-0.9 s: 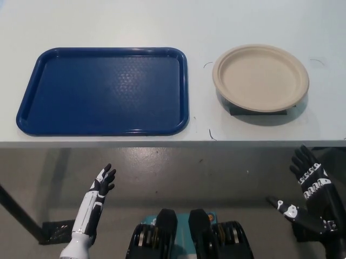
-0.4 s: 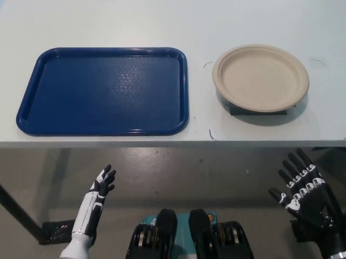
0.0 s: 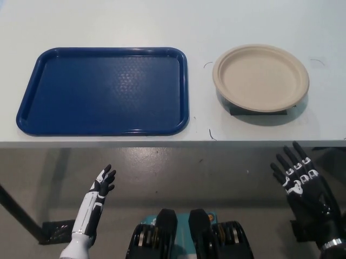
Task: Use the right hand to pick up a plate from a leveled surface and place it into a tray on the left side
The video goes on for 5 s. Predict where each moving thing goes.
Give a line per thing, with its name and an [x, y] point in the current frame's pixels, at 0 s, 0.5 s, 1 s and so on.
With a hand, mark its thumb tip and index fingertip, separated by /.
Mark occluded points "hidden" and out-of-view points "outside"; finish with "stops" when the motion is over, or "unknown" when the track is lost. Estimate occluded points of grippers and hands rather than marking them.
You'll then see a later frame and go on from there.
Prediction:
beige paper plate: [261, 78] [261, 78] [261, 78] [261, 78] [261, 78] [261, 78] [261, 78] [260, 77] [255, 73] [266, 83] [285, 78]
left hand: [114, 177]/[110, 165] [114, 177]/[111, 166] [114, 182]/[111, 162] [114, 178]/[113, 159] [115, 175]/[113, 156] [115, 175]/[113, 156] [115, 174]/[114, 155] [115, 174]/[115, 155] [116, 173]/[116, 154] [116, 171]/[115, 152] [116, 169]/[115, 150]
right hand: [274, 174]/[295, 142] [288, 157]/[292, 134] [288, 129]/[283, 116] [286, 128]/[279, 121] [280, 129]/[275, 125] [278, 119]/[275, 118] [276, 112]/[275, 114] [268, 101]/[271, 109] [259, 90]/[266, 103] [274, 99]/[274, 105] [292, 97]/[295, 103]

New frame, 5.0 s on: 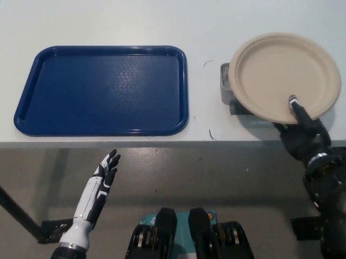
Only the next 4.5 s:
beige paper plate: [285, 78] [283, 65] [218, 63] [161, 62] [132, 65] [95, 68] [88, 75] [86, 83] [85, 87] [85, 87]
left hand: [116, 169]/[115, 150] [115, 167]/[115, 148] [116, 167]/[115, 148] [117, 166]/[116, 147] [119, 163]/[119, 144] [122, 162]/[122, 144] [124, 163]/[125, 145] [126, 165]/[126, 145] [127, 166]/[127, 147] [128, 167]/[128, 148]
right hand: [292, 97]/[295, 103] [297, 88]/[302, 94] [230, 81]/[236, 86] [171, 77]/[179, 78] [131, 76]/[144, 74] [110, 89]/[117, 79] [93, 74]/[110, 70] [154, 80]/[169, 68] [224, 120]/[239, 99] [250, 192]/[261, 159]

